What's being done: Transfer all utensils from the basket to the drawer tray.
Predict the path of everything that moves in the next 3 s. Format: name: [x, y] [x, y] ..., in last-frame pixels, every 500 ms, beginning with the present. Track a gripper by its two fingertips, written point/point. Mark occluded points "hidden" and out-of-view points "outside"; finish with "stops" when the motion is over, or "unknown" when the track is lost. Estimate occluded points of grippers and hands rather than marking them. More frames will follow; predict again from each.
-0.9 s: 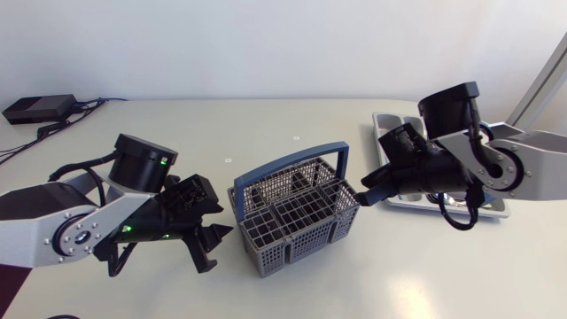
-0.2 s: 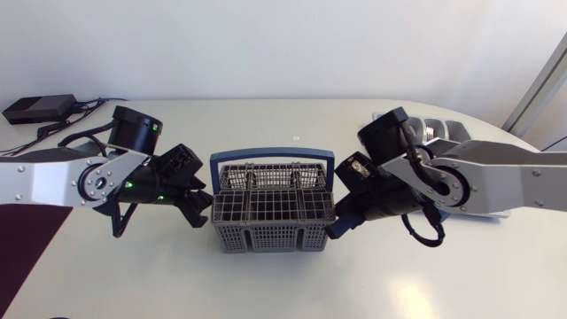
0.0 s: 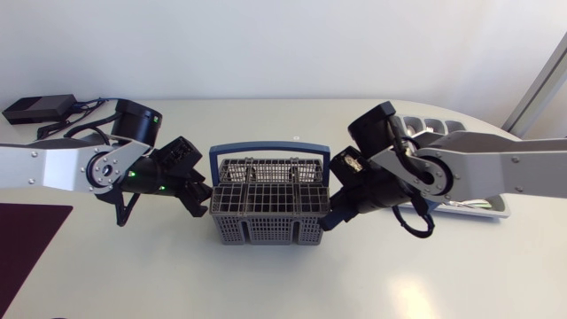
robot's left gripper: [208, 179]/[220, 193] [210, 171]/[221, 185] [204, 168]/[216, 183] [170, 147]/[196, 172] [137, 144]/[172, 169] [104, 133]/[150, 155] [87, 160]/[135, 175]
robot's right gripper: [329, 210]/[329, 210] [327, 200]/[327, 200] [331, 192]/[335, 189] [348, 187]/[379, 170] [398, 163]/[443, 143] [428, 167]/[479, 149] [439, 183]/[494, 170]

